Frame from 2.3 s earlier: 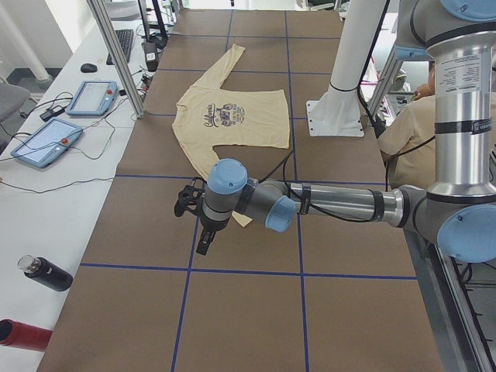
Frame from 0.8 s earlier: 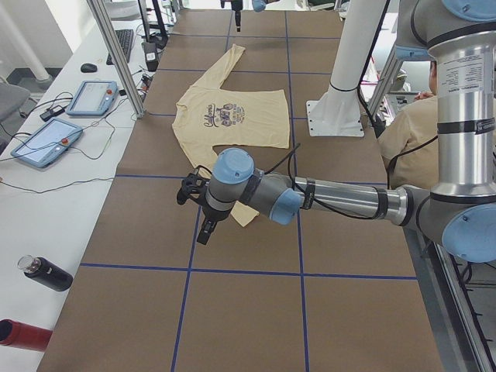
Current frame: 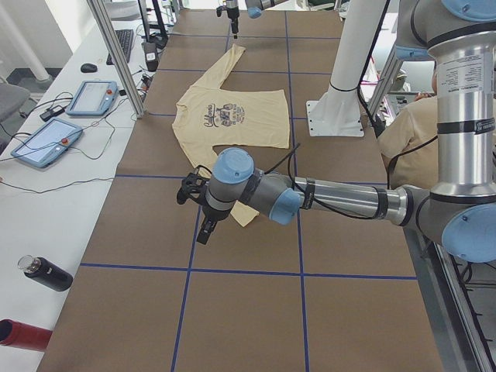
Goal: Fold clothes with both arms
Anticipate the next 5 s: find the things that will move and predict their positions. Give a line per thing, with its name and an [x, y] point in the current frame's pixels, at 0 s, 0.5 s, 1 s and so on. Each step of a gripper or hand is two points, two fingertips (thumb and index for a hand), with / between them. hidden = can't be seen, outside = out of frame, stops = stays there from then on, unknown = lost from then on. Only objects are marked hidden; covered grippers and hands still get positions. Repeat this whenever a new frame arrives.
operator's hand: [420, 95]/[415, 99] outside outside outside [406, 136]/[398, 139] [409, 135]/[400, 136] [412, 134]/[404, 131] [413, 134]/[407, 130] [414, 134]/[408, 130] stops
robot's left gripper: [202, 239]/[214, 215] [202, 240]/[214, 215] [202, 239]/[214, 215] [201, 237]/[213, 213] [201, 236]/[213, 212] [201, 235]/[213, 212] [202, 233]/[214, 210] [202, 229]/[215, 206] stops
robot's right gripper: [236, 39]/[237, 33] [235, 43]/[236, 37] [231, 45]/[233, 39] [230, 46]/[232, 40] [232, 46]/[235, 40] [232, 47]/[235, 42] [233, 47]/[233, 46] [226, 43]/[226, 43] [207, 68]/[207, 68] [185, 88]/[185, 88] [182, 102]/[182, 102]

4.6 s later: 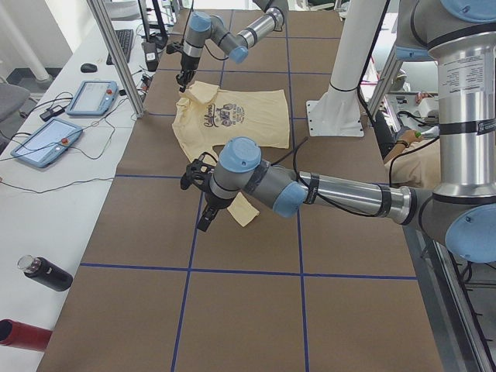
robot's left gripper: [202, 226]/[216, 203] [203, 226]/[216, 203] [203, 227]/[216, 204] [204, 231]/[217, 207] [204, 218]/[215, 196] [222, 222]/[229, 203] [228, 226]/[234, 206] [233, 226]/[239, 206] [238, 232]/[244, 213] [241, 231]/[244, 219] [243, 225]/[243, 224]
robot's right gripper: [182, 93]/[183, 93] [183, 106]/[183, 106] [191, 120]/[192, 119] [189, 123]/[197, 117] [189, 114]/[198, 108] [200, 93]/[208, 89] [210, 77]/[217, 74] [213, 73]/[220, 70] stops

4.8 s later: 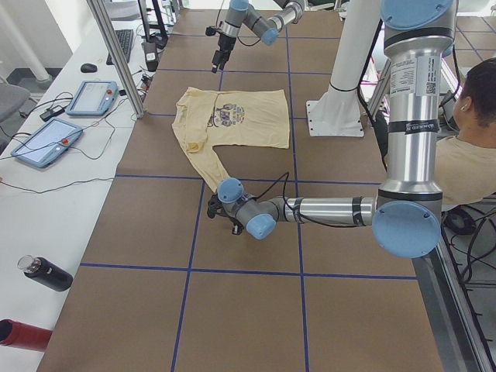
robot's left gripper: [241, 230]/[244, 220] [245, 218]/[245, 217] [248, 214]/[248, 214] [245, 226]/[247, 216] [244, 227]/[246, 218] [243, 227]/[245, 218] [243, 227]/[245, 218] [243, 225]/[245, 219] [243, 220]/[243, 220] [240, 196]/[240, 196] [222, 134]/[222, 134]
robot's right gripper: [214, 73]/[221, 70] [214, 73]/[221, 70] [215, 70]/[222, 68] [215, 70]/[222, 68] [215, 70]/[222, 68] [215, 71]/[222, 68] [216, 71]/[222, 68] [216, 71]/[222, 68] [216, 71]/[222, 68] [216, 68]/[223, 65] [222, 53]/[227, 49]

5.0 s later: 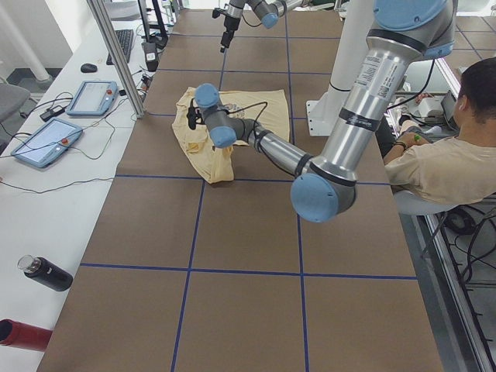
operator's hand: [418, 137]/[411, 133] [412, 130]/[407, 125] [414, 128]/[408, 124] [419, 128]/[412, 125] stops
robot's left gripper: [221, 130]/[221, 130] [202, 79]/[202, 79] [201, 64]/[201, 64] [205, 66]/[205, 66] [212, 71]/[210, 62] [228, 91]/[225, 77] [236, 115]/[236, 100] [238, 123]/[238, 108] stops
robot's right gripper: [222, 52]/[227, 48] [226, 42]/[229, 36] [230, 36]/[232, 29] [229, 38]/[232, 31] [228, 39]/[231, 33] [237, 54]/[242, 51] [261, 78]/[269, 75] [276, 90]/[283, 86] [279, 92]/[285, 88] stops

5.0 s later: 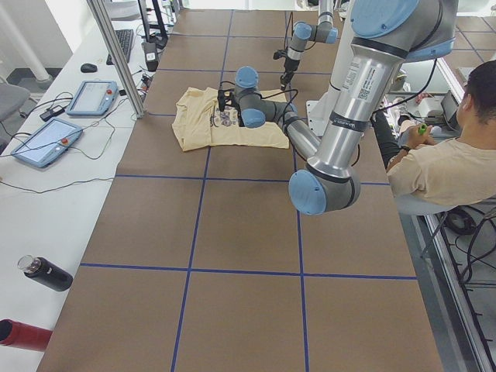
yellow long-sleeved shirt: [229, 118] [229, 118] [229, 118] [229, 118] [229, 118] [229, 118] [229, 118] [234, 116] [240, 113] [235, 113] [228, 113]
robot's left gripper: [241, 125]/[240, 110] [267, 137]/[262, 122] [289, 145]/[284, 133] [290, 148]/[286, 138] [290, 149]/[286, 141] [290, 149]/[286, 143] [289, 148]/[287, 144] [289, 141]/[289, 141] [295, 130]/[295, 130] [300, 122]/[300, 122] [265, 121]/[265, 120]
robot's right gripper: [282, 90]/[283, 90] [283, 88]/[283, 88] [283, 88]/[283, 88] [283, 88]/[283, 88] [283, 88]/[283, 88] [283, 88]/[283, 87] [282, 87]/[283, 87] [284, 86]/[284, 85] [298, 79]/[298, 79] [296, 72]/[297, 72] [265, 73]/[265, 73]

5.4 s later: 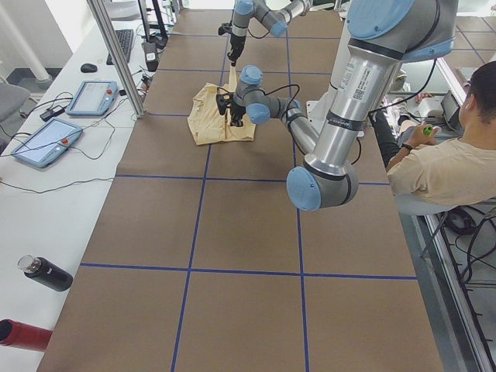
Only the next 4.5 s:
robot's left gripper: [232, 125]/[232, 125] [213, 125]/[213, 125] [201, 130]/[201, 130] [192, 133]/[192, 133] [191, 135]/[191, 135] [188, 138]/[188, 135] [189, 129]/[189, 121] [192, 126]/[192, 118] [190, 122]/[189, 114] [188, 124]/[188, 115]
robot's right gripper: [234, 66]/[234, 66] [217, 72]/[217, 71] [207, 80]/[207, 80] [205, 80]/[205, 80] [204, 81]/[204, 81] [199, 84]/[202, 80] [200, 76]/[209, 69] [222, 74]/[232, 69] [233, 83]/[244, 79] [237, 87]/[247, 83]

